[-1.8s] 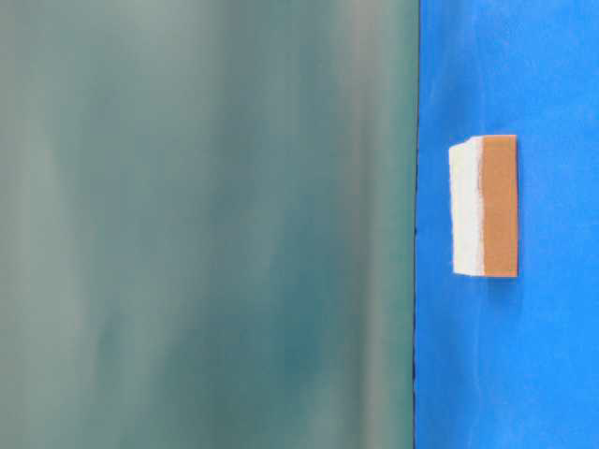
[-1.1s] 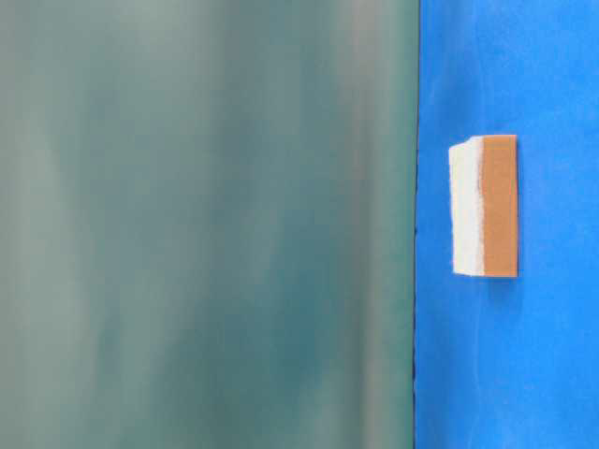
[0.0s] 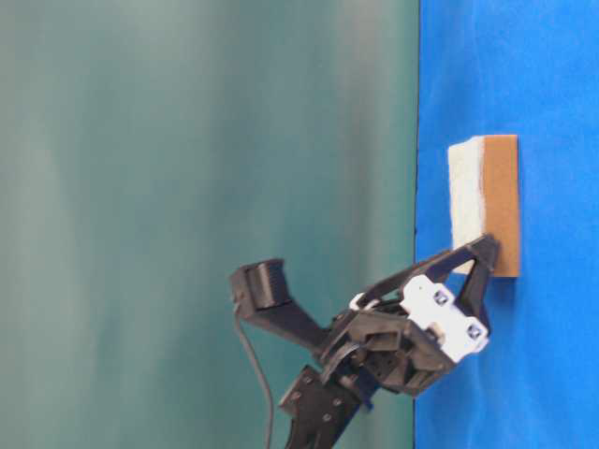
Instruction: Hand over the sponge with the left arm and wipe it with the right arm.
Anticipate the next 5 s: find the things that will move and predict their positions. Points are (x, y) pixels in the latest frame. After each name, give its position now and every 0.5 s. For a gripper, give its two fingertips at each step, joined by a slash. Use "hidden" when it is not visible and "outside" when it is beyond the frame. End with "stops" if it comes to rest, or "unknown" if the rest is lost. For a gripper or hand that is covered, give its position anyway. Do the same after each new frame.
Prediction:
orange and white sponge: (484, 206) (482, 208) (452, 212) (382, 218) (355, 221) (355, 221) (359, 222) (365, 225) (372, 228) (373, 228) (435, 220)
left gripper: (494, 239)/(461, 248) (492, 242)/(470, 247) (462, 250)/(448, 252) (392, 265)/(382, 266) (364, 271)/(355, 271) (364, 271)/(355, 271) (363, 270)/(353, 269) (360, 267)/(349, 266) (358, 264)/(345, 263) (286, 359)/(274, 352) (229, 433)/(217, 425)
right gripper: outside outside outside outside (214, 21)/(204, 30) (262, 101)/(251, 114) (311, 167)/(301, 176) (339, 187)/(331, 188) (368, 206)/(361, 200) (375, 210)/(368, 203) (437, 201)/(427, 195)

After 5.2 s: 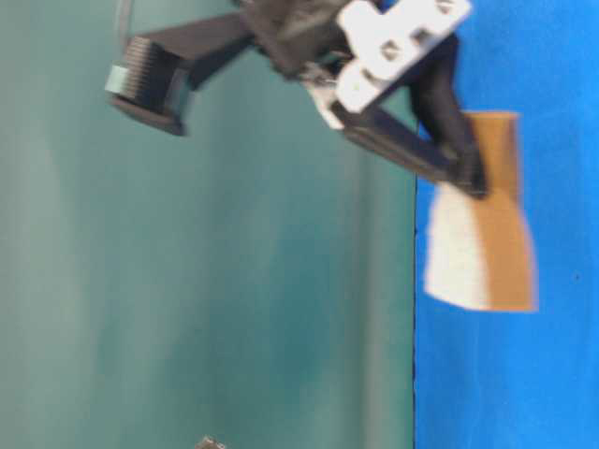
orange and white sponge: (481, 214) (558, 219) (529, 205) (521, 197) (570, 200) (588, 194) (538, 183) (509, 187) (564, 192) (593, 193) (563, 197)
left gripper: (219, 444)/(207, 438) (224, 442)/(211, 436) (228, 440)/(215, 435) (230, 440)/(217, 434) stops
right gripper: (482, 194)/(471, 189) (567, 200)/(554, 194) (534, 192)/(523, 187) (522, 184)/(515, 180) (570, 183)/(567, 178) (589, 176)/(583, 171) (541, 168)/(526, 165) (520, 173)/(507, 170) (579, 171)/(567, 167) (594, 163)/(591, 158) (565, 181)/(549, 178)

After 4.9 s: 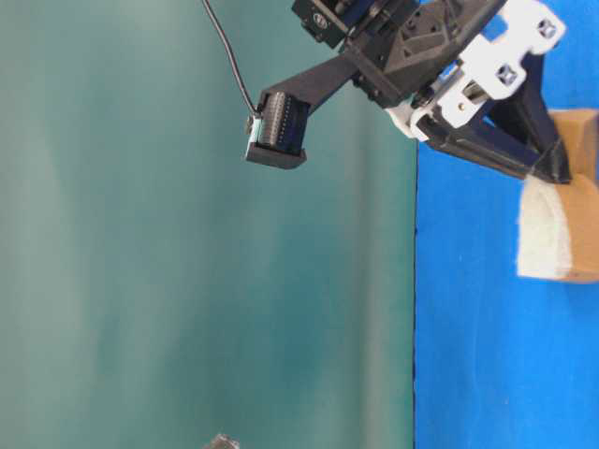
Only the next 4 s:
right gripper: (565, 181)/(549, 178) (563, 181)/(548, 178) (565, 183)/(529, 185) (495, 173)/(455, 180) (340, 134)/(317, 147) (264, 97)/(250, 115) (199, 24)/(191, 34) outside outside

